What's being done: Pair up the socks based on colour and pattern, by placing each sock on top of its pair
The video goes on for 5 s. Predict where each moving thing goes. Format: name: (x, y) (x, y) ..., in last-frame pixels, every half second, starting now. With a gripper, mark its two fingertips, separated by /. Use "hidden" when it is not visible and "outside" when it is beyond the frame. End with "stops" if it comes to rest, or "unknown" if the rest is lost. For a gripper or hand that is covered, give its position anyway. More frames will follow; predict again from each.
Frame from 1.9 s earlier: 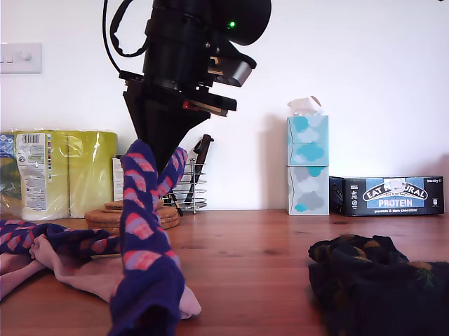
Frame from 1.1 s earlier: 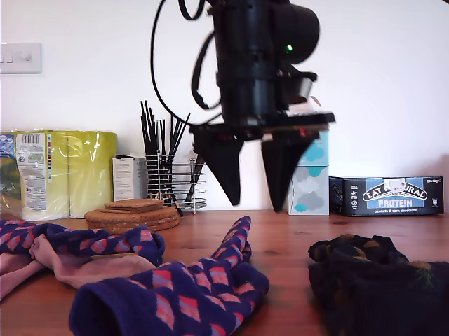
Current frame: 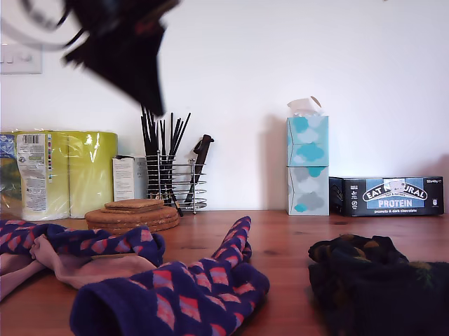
purple sock with pink diamonds: (188, 288) (188, 288) (188, 289) (187, 289) (138, 297) (130, 297) (126, 297) (126, 297) (125, 299) (135, 301) (195, 295)
pink frilled sock: (112, 280) (112, 280) (110, 281) (107, 282) (70, 283) (63, 284) (62, 284) (62, 284) (58, 284) (49, 288) (40, 293)
left gripper: (157, 116)/(163, 115) (140, 181)/(148, 177) (131, 237)/(140, 233) (124, 291)/(133, 286) (73, 295)/(85, 292) (69, 293)/(81, 289) (69, 293)/(82, 290) (69, 293)/(82, 290) (64, 296)/(76, 292) (52, 305)/(65, 302) (46, 312)/(57, 309)
right gripper: outside (377, 35)/(387, 45) (376, 33)/(385, 43) (373, 29)/(383, 41) (368, 24)/(376, 35) (295, 42)/(303, 53) (183, 140)/(191, 149) (144, 233)/(151, 242) (137, 304)/(147, 312) (159, 323)/(170, 328) (221, 303)/(233, 307)

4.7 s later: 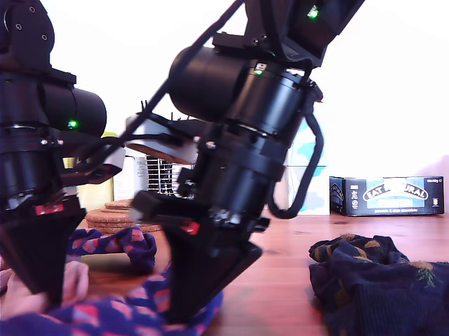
purple sock with pink diamonds: (142, 302) (217, 291) (235, 288) stops
purple sock with pink diamonds: (71, 241) (71, 241) (71, 241) (71, 241) (71, 241) (71, 242) (72, 242) (78, 229) (110, 158) (156, 82) (188, 57)
left gripper: (48, 310)/(60, 307) (49, 308)/(60, 305) (74, 283)/(83, 280) (107, 232)/(116, 228) (121, 141)/(129, 136) (123, 183)/(130, 178) (125, 225)/(131, 219) (132, 234)/(137, 228) (153, 135)/(160, 132) outside outside
right gripper: (169, 320)/(181, 325) (242, 294)/(254, 299) (254, 246)/(263, 251) (255, 100)/(263, 106) (328, 79)/(337, 87) (352, 54)/(362, 63) (376, 29)/(386, 39) (394, 7)/(403, 17) (372, 1)/(380, 9) (318, 7)/(332, 21) outside

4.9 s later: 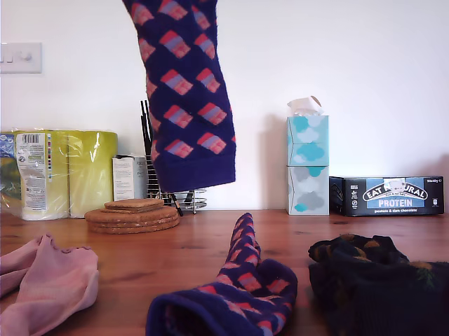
purple sock with pink diamonds: (181, 60) (209, 53) (227, 72) (288, 107) (288, 108) (291, 95) (275, 70) (234, 88) (211, 97) (174, 128) (164, 191)
left gripper: outside outside outside outside (149, 64)/(155, 58) (112, 29)/(117, 24) (87, 19)/(94, 11) (91, 28)/(98, 17) (95, 40)/(103, 30) (97, 53)/(105, 43) (95, 62)/(103, 53)

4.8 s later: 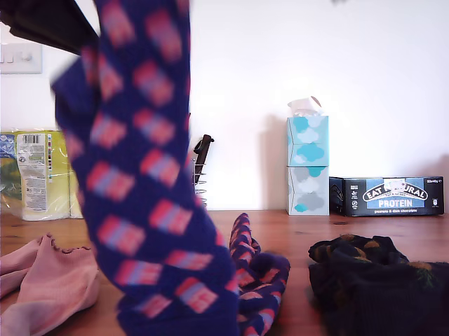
purple sock with pink diamonds: (145, 175) (192, 214) (230, 246) (232, 256) (234, 267) stops
pink frilled sock: (49, 289) (49, 289) (49, 289) (49, 289) (49, 289) (49, 289) (49, 289) (49, 291) (90, 291) (121, 291) (107, 294)
left gripper: (96, 60)/(104, 50) (94, 64)/(101, 56) (92, 68)/(99, 60) (92, 68)/(99, 60) (94, 67)/(101, 59) (86, 76)/(93, 68) (74, 143)/(81, 137) (54, 291)/(65, 285) (96, 290)/(107, 286) (128, 271)/(139, 268) (124, 183)/(133, 178)
right gripper: outside outside (252, 160)/(262, 163) (255, 159)/(279, 161) (280, 119)/(298, 122) (361, 52)/(368, 59) outside (444, 30)/(448, 39) (443, 28)/(448, 38) (442, 26)/(448, 37) (439, 25)/(448, 37)

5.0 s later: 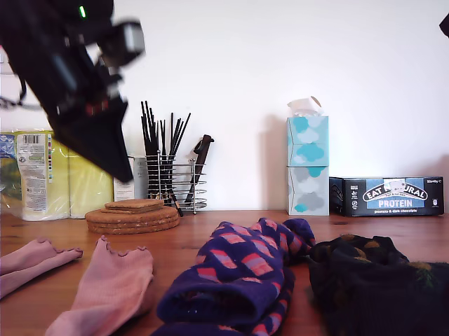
pink frilled sock: (21, 267) (21, 267) (21, 267) (21, 267) (21, 267) (19, 273) (24, 257) (55, 216) (109, 167) (133, 148) (131, 162)
left gripper: (124, 183)/(133, 178) outside outside (0, 284)/(0, 280) (0, 288)/(0, 284) (0, 286)/(0, 284) (7, 251)/(11, 248) (50, 186)/(57, 181) (118, 118)/(123, 111) (139, 88)/(145, 80) (130, 91)/(136, 83)

